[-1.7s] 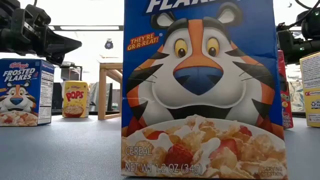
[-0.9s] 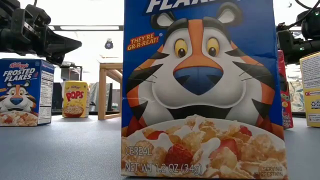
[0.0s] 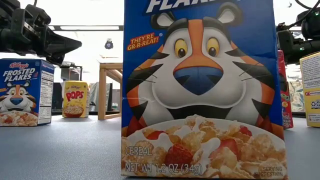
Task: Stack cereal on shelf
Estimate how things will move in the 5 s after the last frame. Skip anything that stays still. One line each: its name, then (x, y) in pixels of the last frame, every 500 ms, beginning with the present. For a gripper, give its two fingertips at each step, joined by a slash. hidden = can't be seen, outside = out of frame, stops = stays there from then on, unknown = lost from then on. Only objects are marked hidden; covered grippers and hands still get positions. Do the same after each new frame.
robot's left gripper: (81, 45)/(81, 45) (81, 45)/(81, 45) (81, 45)/(81, 45) (81, 45)/(81, 45) (81, 45)/(81, 45) (81, 45)/(81, 45) (76, 20)/(76, 20) outside (76, 26)/(75, 25) (71, 45)/(65, 34) (54, 59)/(42, 46)

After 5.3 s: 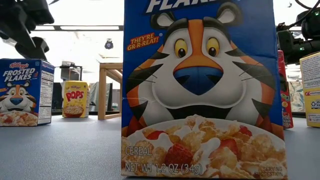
blue Frosted Flakes box: (25, 93) (25, 93) (25, 93) (25, 93) (26, 93) (27, 87) (58, 35) (89, 17) (105, 22) (121, 39) (127, 51)
robot's left gripper: (46, 64)/(34, 51) (45, 58)/(32, 45) (39, 70)/(22, 60) (26, 79)/(9, 70) (32, 82)/(17, 73) (30, 78)/(20, 72) (57, 31)/(49, 22) (81, 10)/(79, 7) (99, 18)/(98, 16) (116, 36)/(116, 34) (123, 46)/(122, 43)

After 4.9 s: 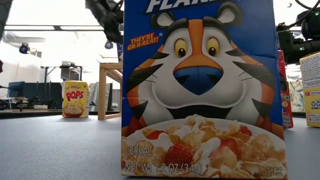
robot's left gripper: (122, 46)/(121, 43) (128, 52)/(127, 49) (128, 55)/(127, 52) (127, 56)/(127, 51) (121, 49)/(120, 45) (110, 29)/(109, 23) (105, 34)/(105, 29) (103, 44)/(105, 40) (108, 57)/(110, 52) (121, 62)/(122, 59) (124, 69)/(126, 66)

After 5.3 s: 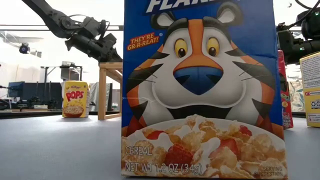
robot's left gripper: (125, 68)/(126, 65) (123, 70)/(125, 68) (122, 71)/(125, 68) (115, 65)/(117, 65) (118, 69)/(120, 68) (119, 70)/(122, 70) (120, 70)/(122, 69) (121, 68)/(123, 68) (119, 70)/(122, 70) (121, 67)/(124, 67) (121, 68)/(123, 67)

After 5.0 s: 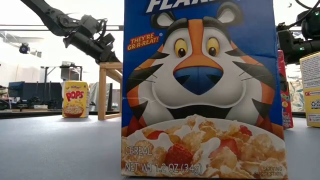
robot's left gripper: (121, 68)/(123, 67) (111, 60)/(113, 59) (106, 23)/(102, 15) (107, 7)/(105, 1) (112, 10)/(111, 3) (114, 11)/(111, 2) (120, 12)/(116, 3) (124, 12)/(120, 4) (126, 17)/(122, 10) (127, 24)/(124, 16) (114, 21)/(110, 13)
robot's right gripper: (244, 67)/(244, 67) (241, 54)/(241, 54) (243, 12)/(243, 12) (228, 2)/(228, 2) outside outside outside outside outside outside outside

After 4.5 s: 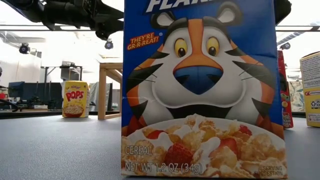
blue Frosted Flakes box: (202, 73) (201, 72) (201, 72) (201, 71) (200, 71) (200, 71) (194, 54) hidden hidden hidden (134, 33)
robot's left gripper: (127, 24)/(124, 16) (114, 21)/(110, 13) (102, 16)/(97, 7) (101, 18)/(96, 8) (102, 20)/(96, 11) (102, 21)/(96, 11) (102, 23)/(96, 13) (101, 24)/(96, 14) (101, 24)/(96, 14) (101, 22)/(96, 13) (101, 17)/(95, 8)
robot's right gripper: outside outside outside/(233, 19) outside/(242, 32) outside/(242, 25) outside/(245, 19) outside/(243, 5) outside outside outside (148, 19)/(148, 24)

